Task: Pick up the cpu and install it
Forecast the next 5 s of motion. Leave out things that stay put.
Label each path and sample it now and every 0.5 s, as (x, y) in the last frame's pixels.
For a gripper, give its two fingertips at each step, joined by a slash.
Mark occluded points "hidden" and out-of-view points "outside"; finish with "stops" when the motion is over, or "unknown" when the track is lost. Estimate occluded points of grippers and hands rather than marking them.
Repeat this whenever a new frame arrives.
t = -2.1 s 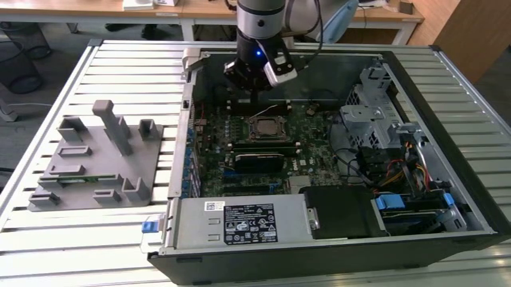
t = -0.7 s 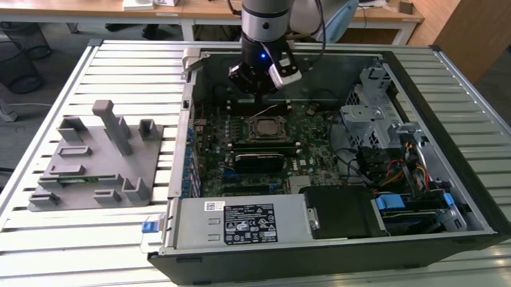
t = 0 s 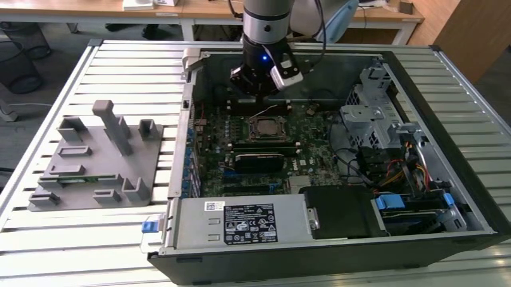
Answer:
gripper: (258, 109)/(258, 109) (258, 111)/(258, 111) (259, 111)/(259, 111) (260, 110)/(260, 110) (261, 110)/(260, 110) (262, 110)/(261, 110) (262, 110)/(262, 110) (264, 110)/(264, 110) (265, 111)/(265, 111) stops

